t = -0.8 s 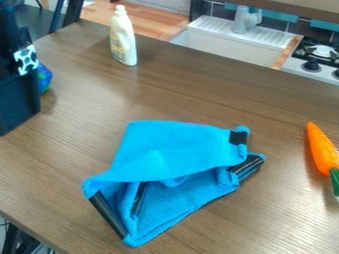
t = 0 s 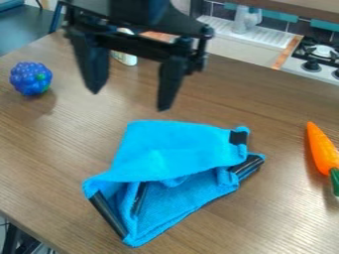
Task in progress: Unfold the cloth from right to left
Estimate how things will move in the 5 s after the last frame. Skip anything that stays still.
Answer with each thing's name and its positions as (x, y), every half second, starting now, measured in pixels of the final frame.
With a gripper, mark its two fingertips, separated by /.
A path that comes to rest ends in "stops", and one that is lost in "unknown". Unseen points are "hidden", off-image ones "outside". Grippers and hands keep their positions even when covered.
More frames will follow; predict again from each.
blue cloth with black tape: (168, 174) (168, 174) (168, 174) (168, 174) (168, 174) (169, 174) (171, 174) (175, 173) (172, 170) (163, 167) (144, 166)
black robot gripper: (95, 93)/(162, 110) (151, 102)/(209, 109) (200, 109)/(250, 112) (223, 122)/(267, 126) (230, 132)/(271, 138) (230, 141)/(262, 146) (233, 143)/(253, 145) (239, 129)/(251, 128) (187, 106)/(198, 104) (117, 85)/(130, 84) (62, 86)/(76, 88)

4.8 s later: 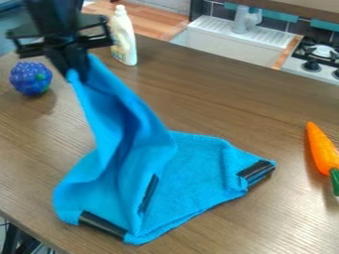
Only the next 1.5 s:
blue cloth with black tape: (147, 165) (139, 167) (131, 169) (123, 171)
black robot gripper: (71, 81)/(83, 82) (49, 95)/(67, 96) (27, 109)/(51, 110) (4, 123)/(35, 124)

